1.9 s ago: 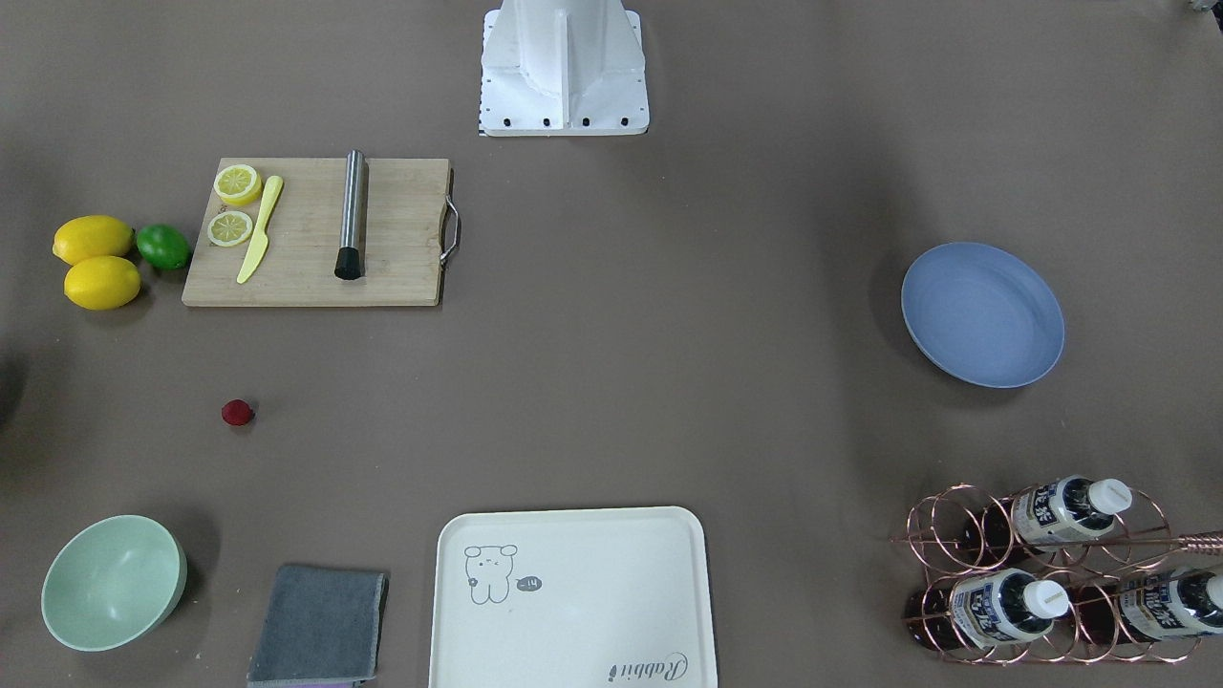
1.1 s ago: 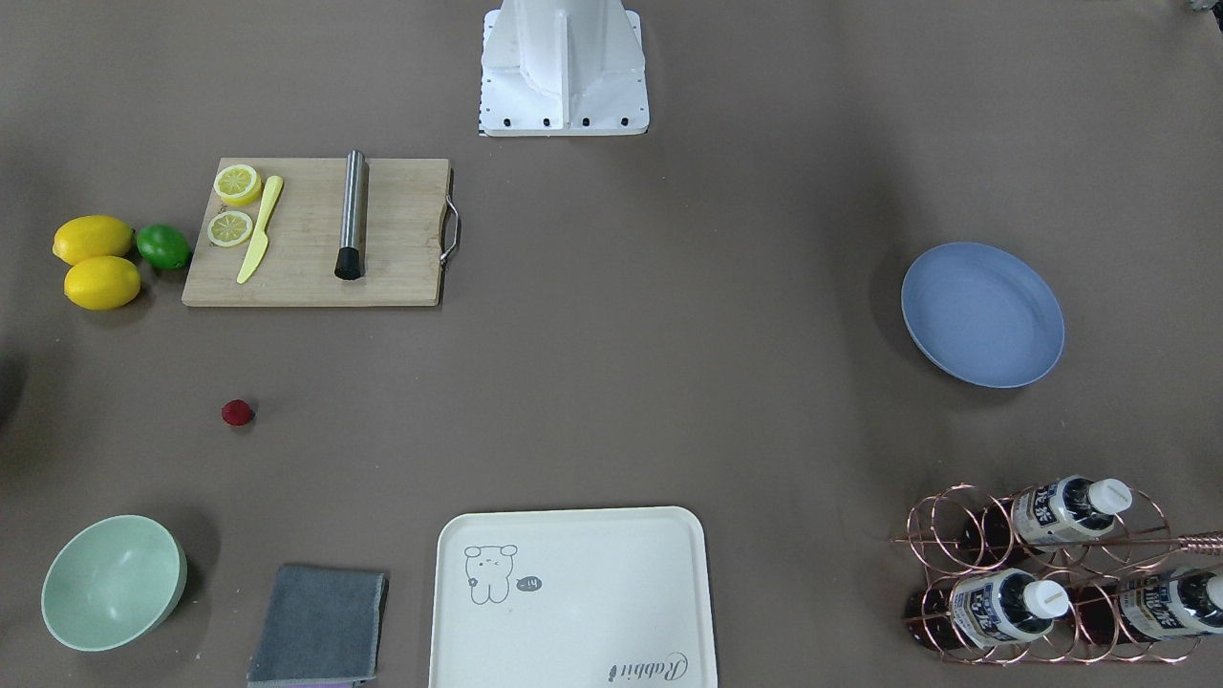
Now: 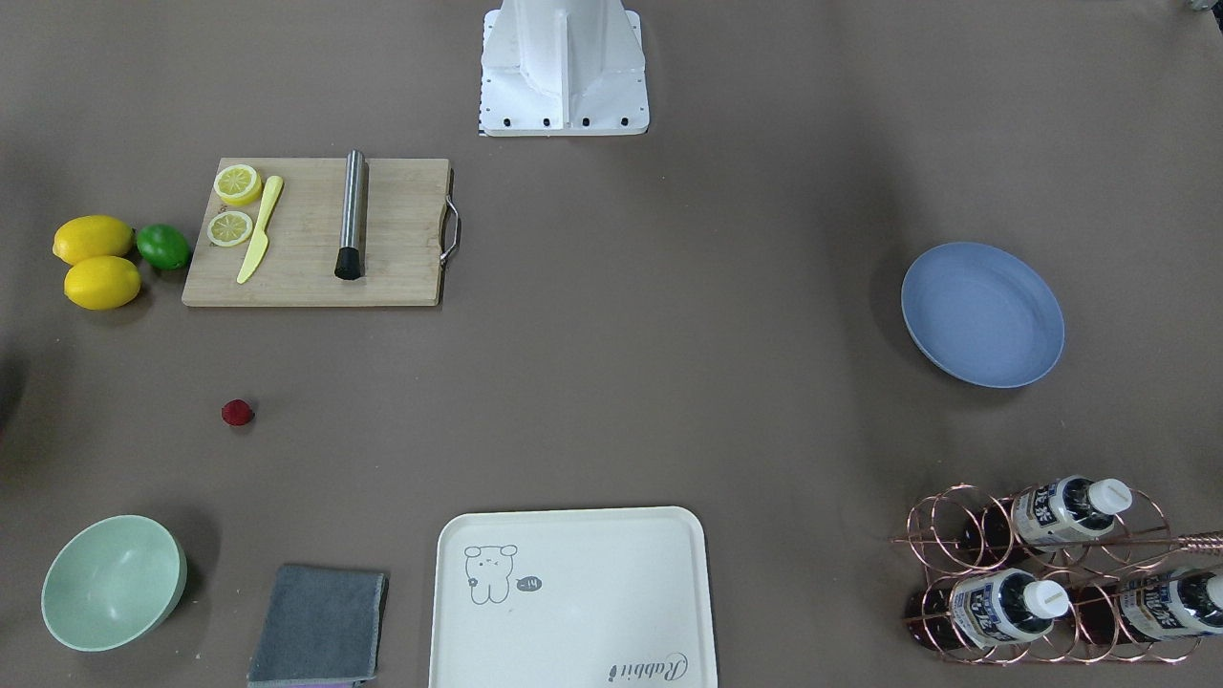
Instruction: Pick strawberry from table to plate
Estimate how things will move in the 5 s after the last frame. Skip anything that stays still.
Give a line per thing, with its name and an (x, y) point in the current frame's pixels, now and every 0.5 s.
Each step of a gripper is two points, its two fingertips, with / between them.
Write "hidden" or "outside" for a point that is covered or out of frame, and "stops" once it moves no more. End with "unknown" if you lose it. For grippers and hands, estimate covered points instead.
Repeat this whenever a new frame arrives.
robot's left gripper: outside outside outside outside outside outside/(1190, 284) (1153, 319)/(1093, 308) (1117, 330)/(1062, 319) (1093, 334)/(1045, 324) (1075, 335)/(1050, 330) (1052, 331)/(1051, 330)

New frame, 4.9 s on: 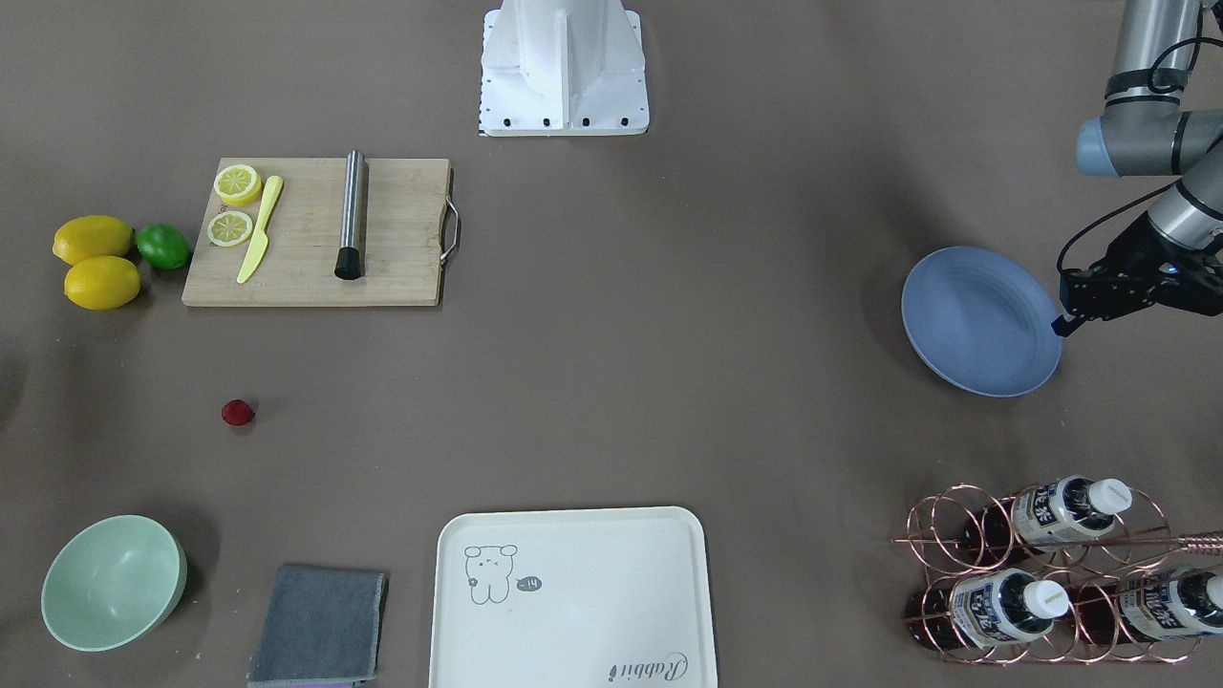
blue plate: (982, 321) (950, 307) (917, 296) (829, 307) (703, 291) (603, 275) (575, 263) (570, 262) stops
robot's left gripper: (1057, 332)/(1055, 332) (1028, 315)/(1026, 315) (993, 308)/(992, 307) (925, 327)/(924, 327) (794, 298)/(793, 298) (684, 263)/(683, 263) (662, 253)/(661, 253) (658, 250)/(656, 250) (649, 249)/(647, 249) (659, 255)/(634, 255) (680, 252)/(622, 250)
robot's right gripper: outside outside outside (25, 362)/outside (117, 376)/(33, 385) (178, 385)/(100, 391) (224, 385)/(149, 389) (252, 398)/(179, 402) (263, 399)/(191, 404) (262, 402)/(190, 405) (268, 413)/(197, 416)

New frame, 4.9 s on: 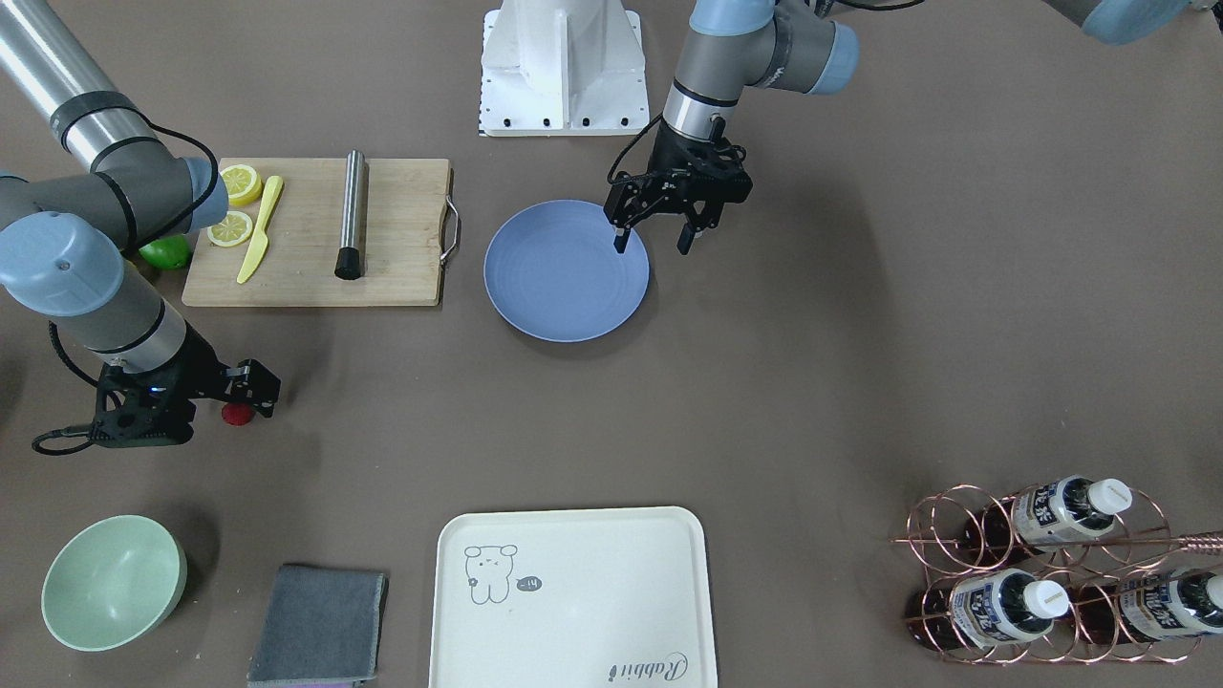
red strawberry: (237, 413) (237, 413) (241, 408) (251, 394) (262, 379) (349, 344) (452, 301) (542, 244) (569, 236) (569, 258) (566, 282)
robot's left gripper: (678, 252)/(623, 251) (684, 254)/(625, 253) (685, 255)/(626, 253) (684, 253)/(625, 251) (718, 277)/(655, 272) (778, 312)/(709, 309) (862, 328)/(791, 318) (1011, 346)/(932, 331) outside/(1139, 325) outside outside
robot's right gripper: (267, 409)/(196, 412) (267, 417)/(199, 419) (254, 418)/(226, 419) (243, 412)/(222, 413) (264, 388)/(242, 390) (349, 359)/(328, 361) (465, 309)/(446, 309) (551, 254)/(533, 254) (579, 243)/(561, 243) (580, 288)/(562, 289) (575, 292)/(557, 293)

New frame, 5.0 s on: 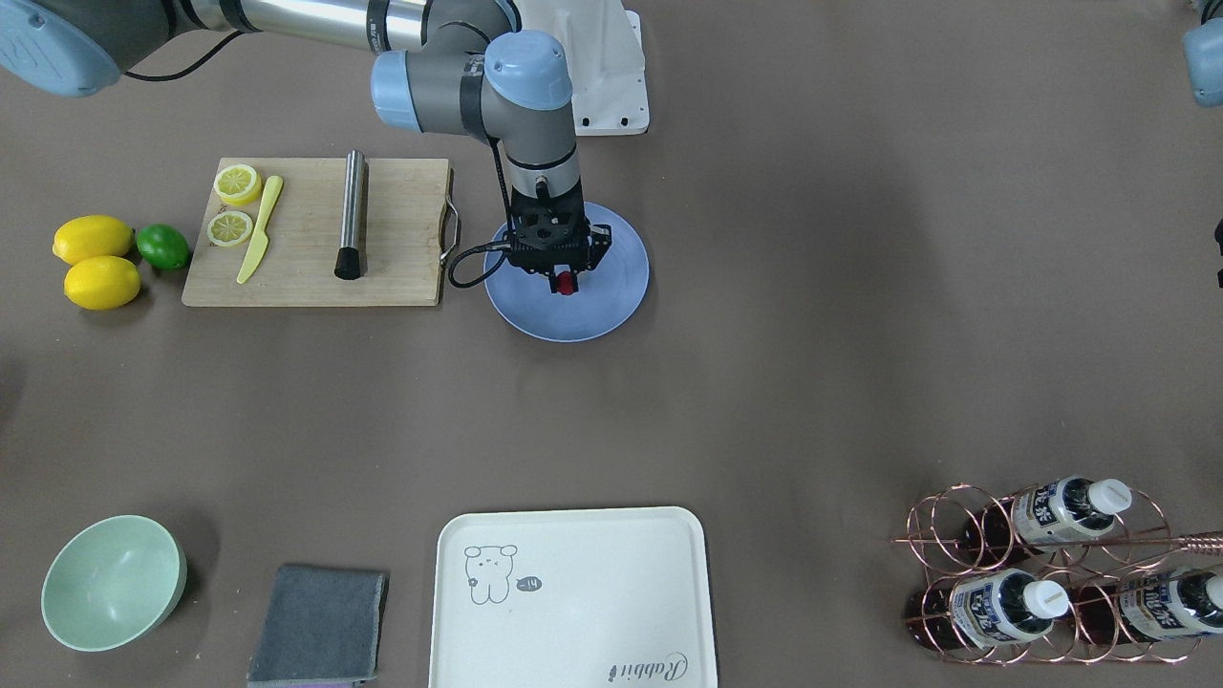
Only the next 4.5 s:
robot's right gripper: (574, 291)/(557, 292) (563, 272)/(546, 273) (561, 275)/(543, 276) (578, 270)/(525, 271) (496, 254)/(421, 252) (232, 285)/(142, 286) outside outside outside outside

